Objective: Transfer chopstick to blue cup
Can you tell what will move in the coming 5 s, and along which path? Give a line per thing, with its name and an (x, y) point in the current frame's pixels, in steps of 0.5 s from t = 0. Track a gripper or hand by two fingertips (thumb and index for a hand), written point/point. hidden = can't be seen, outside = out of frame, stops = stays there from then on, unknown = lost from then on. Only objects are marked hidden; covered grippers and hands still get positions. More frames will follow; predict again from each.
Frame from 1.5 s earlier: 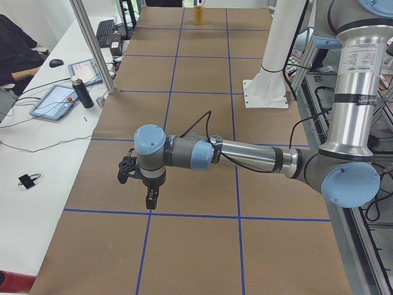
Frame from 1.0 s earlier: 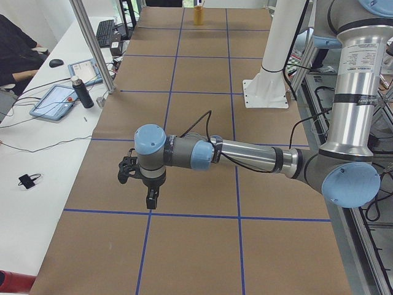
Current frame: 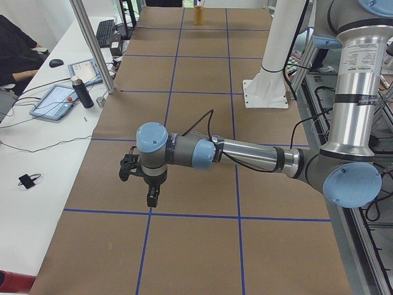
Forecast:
blue cup: (215, 146) (215, 146) (215, 146) (215, 146) (215, 146) (215, 146) (215, 146) (215, 146) (214, 142) (213, 137) (199, 119)
human hand on the left: outside outside outside outside outside outside outside outside outside (37, 69)/(41, 69) (46, 65)/(50, 66)
robot's left gripper: (154, 204)/(159, 182) (154, 192)/(161, 171) (173, 174)/(174, 155) (199, 149)/(197, 132) (211, 144)/(209, 128) (215, 151)/(212, 136) (217, 156)/(214, 141) (219, 155)/(217, 143) (218, 149)/(217, 148) (215, 141)/(215, 140) (204, 126)/(204, 126)

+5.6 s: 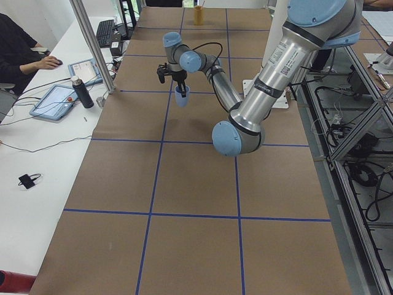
blue cup: (182, 96) (176, 86) (178, 84) (181, 83) stops
robot's left gripper: (184, 96)/(184, 96) (176, 83)/(176, 83) (180, 84)/(179, 84) (184, 83)/(183, 83) (183, 86)/(182, 84) (180, 82)/(177, 74) (175, 76)/(172, 65) (174, 75)/(171, 64) (174, 76)/(171, 65) (174, 78)/(171, 66) (176, 79)/(172, 68)

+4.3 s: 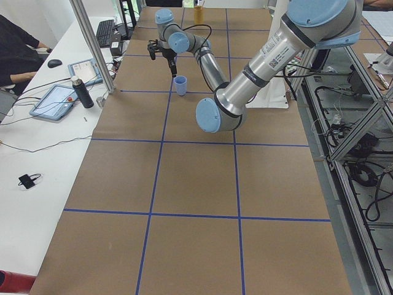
pink chopstick: (200, 10) (200, 10) (200, 10) (199, 11) (196, 12) (196, 11) (197, 11) hidden hidden hidden (170, 7)
robot's left gripper: (174, 77)/(171, 66) (175, 79)/(172, 68) (176, 79)/(172, 68) (176, 79)/(173, 68) (176, 78)/(173, 67) (177, 78)/(173, 66) (177, 77)/(174, 65) (177, 76)/(174, 64) (177, 76)/(173, 64) (173, 81)/(170, 69) (156, 99)/(156, 86)
robot's right gripper: (198, 7)/(201, 4) (200, 8)/(203, 5) (201, 9)/(204, 7) (203, 9)/(204, 9) (205, 9)/(205, 9) (208, 8)/(208, 8) (207, 6)/(208, 6) (203, 0)/(204, 0) outside outside (177, 3)/(178, 3)

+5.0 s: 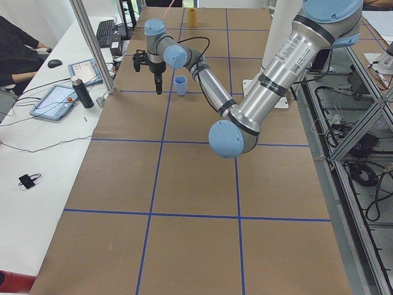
pink chopstick: (170, 7) (175, 35) (181, 63) (183, 68) (185, 71) (185, 72) (185, 78) stops
robot's left gripper: (154, 101)/(154, 88) (141, 122)/(144, 108) (136, 133)/(140, 118) (136, 134)/(140, 119) (136, 134)/(140, 119) (136, 134)/(140, 119) (136, 135)/(140, 120) (136, 137)/(140, 122) (134, 138)/(138, 123) (132, 166)/(139, 149) (143, 204)/(148, 184)
robot's right gripper: (176, 5)/(177, 5) (176, 30)/(177, 30) (191, 54)/(191, 54) (194, 61)/(195, 60) (195, 60)/(196, 60) (195, 62)/(195, 62) (192, 68)/(193, 67) (185, 66)/(187, 63) (176, 41)/(175, 39) (179, 19)/(177, 15) (184, 10)/(184, 5)

